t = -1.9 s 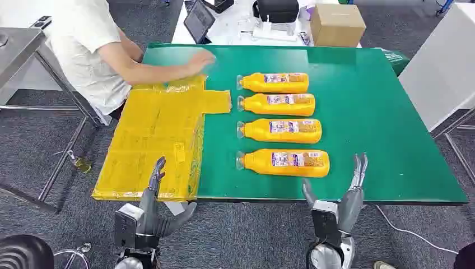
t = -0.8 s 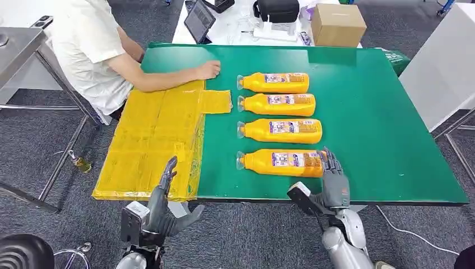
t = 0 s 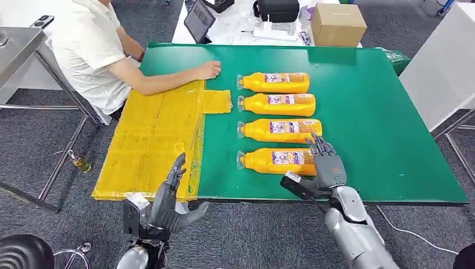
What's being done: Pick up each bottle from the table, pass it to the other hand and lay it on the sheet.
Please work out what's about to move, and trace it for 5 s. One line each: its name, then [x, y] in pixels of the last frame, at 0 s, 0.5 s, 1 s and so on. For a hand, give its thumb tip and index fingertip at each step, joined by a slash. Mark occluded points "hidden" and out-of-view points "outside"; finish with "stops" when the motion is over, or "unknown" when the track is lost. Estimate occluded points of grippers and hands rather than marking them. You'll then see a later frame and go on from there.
orange detergent bottle: [284, 161] [283, 159] [282, 156] [275, 155] [246, 159] [217, 163] [186, 172] [189, 170] [183, 168] [177, 167] [171, 165]
left robot hand: [206, 203]/[183, 154] [208, 204]/[187, 155] [211, 206]/[191, 156] [212, 206]/[194, 157] [210, 199]/[191, 156] [208, 192]/[189, 156] [204, 184]/[188, 149] [204, 185]/[186, 154] [198, 184]/[177, 152] [192, 182]/[169, 150] [186, 181]/[160, 149]
right robot hand: [295, 177]/[307, 139] [298, 175]/[307, 142] [301, 173]/[306, 145] [296, 174]/[300, 150] [264, 187]/[272, 158] [232, 201]/[244, 166] [209, 209]/[216, 170] [203, 213]/[209, 163] [225, 199]/[244, 156] [247, 185]/[280, 149] [269, 171]/[315, 142]

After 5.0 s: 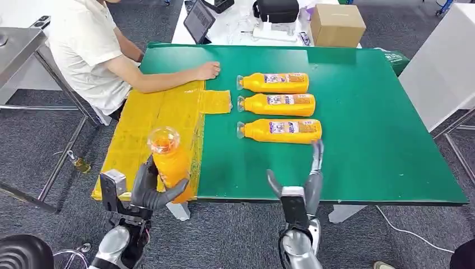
orange detergent bottle: [171, 165] [172, 152] [182, 156] [183, 158] [183, 158] [183, 158] [182, 157] [178, 140] [174, 76] stops
orange detergent bottle: [281, 131] [281, 131] [281, 131] [281, 133] [284, 142] [286, 151] [288, 163] [286, 163] [286, 162] [283, 158] [271, 161]
left robot hand: [186, 181]/[160, 149] [180, 168]/[179, 135] [189, 170]/[195, 140] [189, 169]/[193, 137] [188, 156]/[173, 121] [187, 144]/[153, 106] [190, 157]/[147, 114] [194, 168]/[150, 119] [195, 167]/[151, 120] [194, 164]/[150, 117] [198, 164]/[158, 115]
right robot hand: [269, 171]/[315, 142] [268, 163]/[314, 135] [260, 161]/[308, 132] [256, 164]/[302, 133] [254, 169]/[296, 136] [252, 174]/[290, 138] [274, 180]/[299, 143] [295, 183]/[315, 148] [301, 179]/[318, 142] [304, 175]/[311, 146] [297, 179]/[299, 149]
human hand: [215, 63]/[220, 68] [215, 63]/[220, 68] [215, 63]/[220, 68] [218, 70]/[223, 75] [233, 102]/[239, 109] [248, 135]/[256, 144] [240, 149]/[249, 160] [197, 130]/[205, 142] [193, 65]/[195, 78] [205, 88]/[209, 93] [205, 88]/[209, 93]

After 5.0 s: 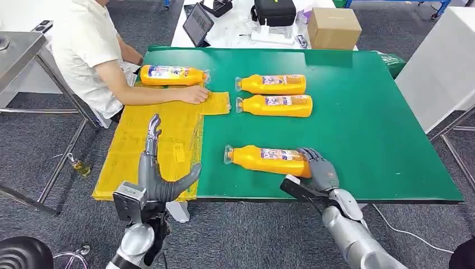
orange detergent bottle: [271, 161] [257, 157] [230, 158] [191, 167] [183, 167] [176, 167] [154, 163] [147, 156] [162, 161] stops
orange detergent bottle: [277, 105] [277, 105] [277, 105] [277, 105] [277, 105] [277, 105] [277, 105] [277, 105] [277, 105] [284, 134] [286, 158]
left robot hand: [198, 164]/[158, 115] [203, 173]/[172, 135] [205, 177]/[180, 140] [208, 174]/[186, 133] [201, 176]/[184, 141] [194, 176]/[181, 145] [176, 170]/[160, 143] [163, 166]/[153, 138] [172, 175]/[174, 144] [174, 175]/[179, 142] [179, 177]/[181, 138]
right robot hand: [297, 179]/[299, 149] [280, 185]/[287, 155] [249, 188]/[259, 157] [216, 197]/[223, 159] [209, 209]/[215, 160] [207, 213]/[211, 161] [252, 201]/[266, 151] [298, 189]/[327, 139] [296, 183]/[321, 137] [283, 180]/[302, 135] [280, 180]/[298, 142]
human hand: [205, 88]/[209, 93] [204, 87]/[209, 91] [206, 87]/[210, 91] [205, 87]/[210, 91] [205, 87]/[210, 91] [205, 87]/[209, 91] [205, 87]/[210, 91] [208, 82]/[213, 87] [246, 82]/[254, 91] [270, 118]/[278, 128] [270, 139]/[282, 147]

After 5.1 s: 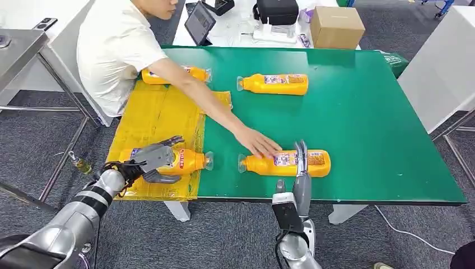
orange detergent bottle: [164, 161] [162, 158] [159, 132] [169, 91] stops
orange detergent bottle: [286, 163] [286, 163] [286, 163] [286, 162] [285, 160] [282, 156] [277, 153] [276, 150] [247, 144] [202, 152] [186, 157]
left robot hand: [180, 178]/[182, 137] [182, 169]/[159, 117] [188, 171]/[149, 118] [200, 178]/[164, 122] [205, 175]/[169, 117] [206, 175]/[172, 116] [207, 176]/[174, 117] [207, 177]/[174, 117] [217, 190]/[199, 150] [221, 184]/[194, 156] [212, 176]/[187, 143]
right robot hand: [281, 181]/[298, 143] [274, 190]/[293, 150] [291, 185]/[312, 148] [301, 182]/[317, 145] [299, 177]/[310, 141] [299, 173]/[306, 144] [297, 171]/[303, 143] [298, 167]/[303, 143] [257, 178]/[271, 149] [222, 189]/[230, 152] [207, 197]/[216, 160]
human hand: [269, 142]/[282, 150] [225, 107]/[233, 116] [162, 120]/[171, 134] [176, 85]/[186, 97] [194, 113]/[200, 119] [195, 121]/[200, 127] [194, 121]/[200, 127] [194, 121]/[200, 127] [194, 120]/[199, 126] [194, 120]/[199, 126] [215, 103]/[221, 109]

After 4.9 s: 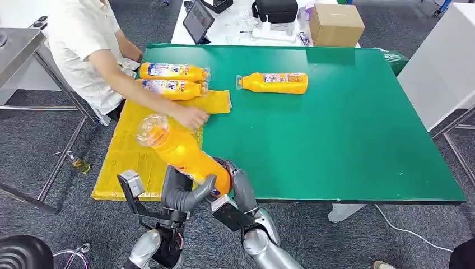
orange detergent bottle: [186, 156] [183, 161] [179, 165] [175, 166] [164, 154] [148, 138] [169, 142] [174, 143] [174, 151] [177, 152] [179, 155]
orange detergent bottle: [274, 82] [274, 82] [279, 131] [283, 159] stops
left robot hand: [214, 176]/[187, 145] [206, 173]/[185, 134] [201, 175]/[185, 143] [197, 175]/[184, 149] [182, 165]/[173, 139] [160, 154]/[156, 123] [173, 158]/[177, 126] [175, 159]/[186, 125] [170, 164]/[183, 128] [169, 168]/[183, 131] [178, 167]/[191, 126]
right robot hand: [209, 197]/[217, 159] [203, 197]/[215, 163] [203, 202]/[214, 160] [200, 210]/[211, 161] [208, 208]/[224, 155] [229, 195]/[249, 139] [223, 199]/[240, 143] [218, 201]/[233, 146] [219, 201]/[233, 149] [218, 201]/[232, 151] [217, 203]/[230, 154]
human hand: [203, 111]/[209, 117] [264, 69]/[269, 76] [267, 115]/[277, 123] [271, 121]/[280, 131] [255, 89]/[263, 94] [226, 69]/[238, 65] [227, 69]/[236, 68] stops

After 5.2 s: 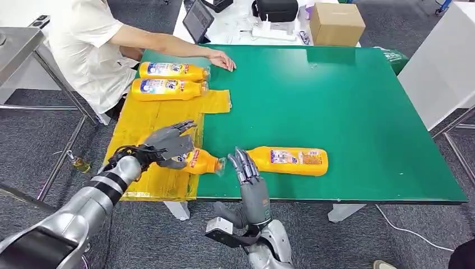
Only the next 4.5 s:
orange detergent bottle: [180, 157] [180, 156] [174, 148] [164, 109] stops
orange detergent bottle: [283, 161] [283, 161] [283, 161] [283, 161] [283, 161] [283, 160] [283, 160] [282, 159] [281, 154] [279, 152]
left robot hand: [184, 165]/[195, 123] [183, 167]/[181, 119] [182, 178]/[162, 129] [182, 179]/[155, 133] [192, 177]/[164, 133] [196, 171]/[168, 132] [205, 176]/[181, 136] [213, 178]/[193, 139] [218, 175]/[201, 136] [219, 171]/[202, 133]
right robot hand: [216, 204]/[229, 155] [226, 204]/[243, 156] [270, 190]/[299, 149] [306, 187]/[327, 151] [315, 183]/[329, 147] [304, 180]/[314, 142] [302, 179]/[313, 140] [300, 177]/[312, 140] [300, 172]/[307, 142] [299, 169]/[305, 141]
human hand: [227, 69]/[235, 69] [213, 79]/[220, 85] [167, 133]/[176, 143] [156, 85]/[162, 93] [146, 33]/[151, 39] [151, 34]/[156, 40] [150, 36]/[154, 40] [148, 37]/[153, 41] stops

